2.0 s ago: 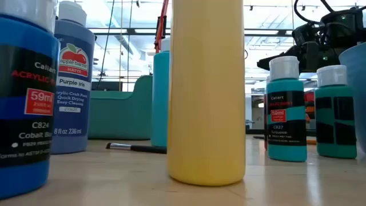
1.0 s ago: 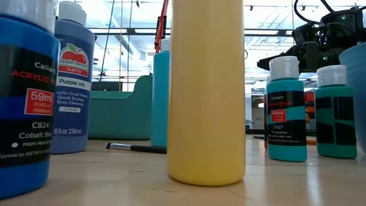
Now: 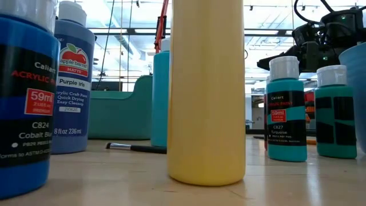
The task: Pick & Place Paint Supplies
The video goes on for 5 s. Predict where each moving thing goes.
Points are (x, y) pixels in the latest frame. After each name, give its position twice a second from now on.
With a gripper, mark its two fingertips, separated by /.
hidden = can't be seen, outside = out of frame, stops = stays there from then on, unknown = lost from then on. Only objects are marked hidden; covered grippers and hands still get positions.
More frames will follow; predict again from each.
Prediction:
robot's left gripper: (97, 39)/(97, 38) (97, 39)/(97, 38) (97, 38)/(97, 38) (96, 31)/(96, 30) (93, 10)/(91, 6) (103, 5)/outside outside outside outside (106, 9)/outside (104, 34)/(78, 8)
robot's right gripper: (258, 62)/(255, 64) (258, 62)/(255, 64) (258, 62)/(255, 64) (258, 62)/(255, 64) (256, 66)/(256, 68) (256, 64)/(256, 67) (258, 50)/(262, 58) (259, 40)/(259, 50) (263, 28)/(257, 42) stops

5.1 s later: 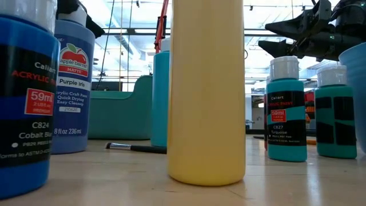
purple paint bottle: (68, 82) (75, 65) (82, 49) (89, 32) (132, 81) hidden hidden hidden hidden hidden hidden
teal plastic caddy: (111, 112) (111, 112) (111, 112) (111, 112) (117, 112) (122, 112) stops
robot's left gripper: (103, 34)/(79, 12) (100, 30)/(89, 20) outside outside outside (124, 23)/(122, 17) (134, 86)/(137, 84) (140, 119)/(144, 119) (143, 126)/(147, 125) (146, 116)/(148, 116) (144, 105)/(145, 105)
robot's right gripper: (264, 27)/(257, 43) (266, 23)/(257, 40) (265, 21)/(258, 38) (266, 20)/(258, 36) (266, 19)/(258, 35) (266, 19)/(258, 36) (266, 21)/(258, 37) (265, 23)/(257, 39) stops

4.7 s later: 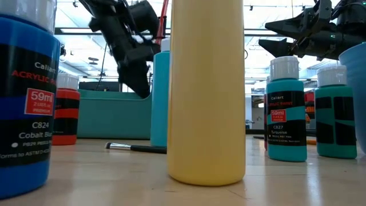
purple paint bottle: hidden hidden hidden hidden hidden hidden hidden (143, 55) (151, 34) (151, 29) (154, 24)
robot's left gripper: (147, 100)/(148, 99) (130, 115)/(132, 114) (126, 113)/(134, 110) (129, 122)/(134, 120) (119, 133)/(123, 135) (124, 132)/(127, 133) (130, 104)/(134, 101) (143, 63)/(146, 59) (151, 49)/(152, 44) (155, 42)/(156, 37) (158, 38)/(160, 32)
robot's right gripper: (264, 26)/(257, 41) (264, 26)/(257, 42) (264, 27)/(257, 42) (263, 29)/(256, 44) (263, 29)/(256, 44) (263, 29)/(256, 44) (265, 22)/(257, 38) (242, 5)/(239, 22) (167, 4)/(170, 20) outside/(167, 9) outside/(168, 1)

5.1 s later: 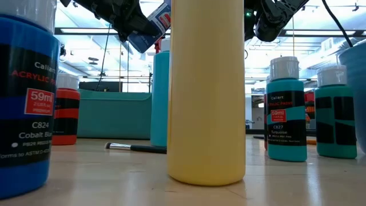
purple paint bottle: (154, 23) (156, 55) (157, 87) (157, 102) stops
robot's left gripper: (157, 40)/(159, 34) (150, 55)/(154, 50) (146, 58)/(150, 55) (145, 59)/(149, 56) (146, 59)/(149, 56) (147, 59)/(149, 53) (148, 47)/(148, 36) (147, 21)/(143, 1) (154, 34)/(151, 13) (163, 41)/(158, 22) (181, 49)/(177, 30)
robot's right gripper: outside/(168, 2) (162, 25)/(164, 31) (149, 59)/(152, 62) (144, 79)/(149, 81) (144, 80)/(149, 82) (148, 64)/(155, 68) (170, 37)/(175, 43) (193, 13)/(194, 25) (203, 22)/(203, 36) (208, 5)/(204, 21) outside/(204, 17)

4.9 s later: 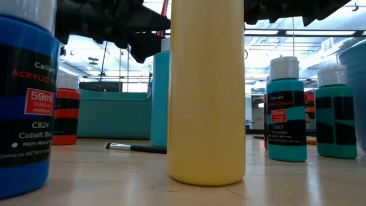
tall turquoise paint bottle: (166, 95) (166, 95) (167, 95) (172, 78) (150, 54) (132, 54) (130, 83) (132, 98) (128, 103) stops
robot's left gripper: (179, 45)/(174, 26) (182, 59)/(178, 43) (181, 57)/(179, 47) (184, 36)/(181, 26) (172, 12)/(169, 0) (139, 25)/(140, 19) (142, 62)/(146, 61) (140, 71)/(146, 70) (137, 69)/(145, 69) (139, 69)/(146, 70) (151, 52)/(160, 50)
robot's right gripper: (208, 0)/(204, 17) outside/(204, 17) outside/(204, 17) outside/(204, 17) outside/(203, 12) outside/(203, 10) outside/(203, 11) outside/(203, 8) outside/(203, 8) outside/(205, 17) outside/(203, 10)

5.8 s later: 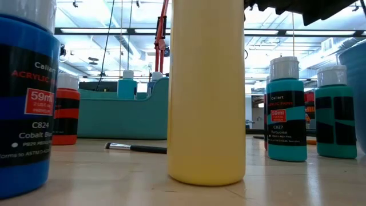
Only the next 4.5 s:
yellow paint bottle: (207, 85) (207, 85) (208, 85) (199, 84) (201, 86) (199, 86) (180, 71) (134, 34) (139, 47) (154, 78)
robot's right gripper: outside outside outside outside outside outside outside outside (136, 6)/(140, 12) (150, 48)/(153, 52)

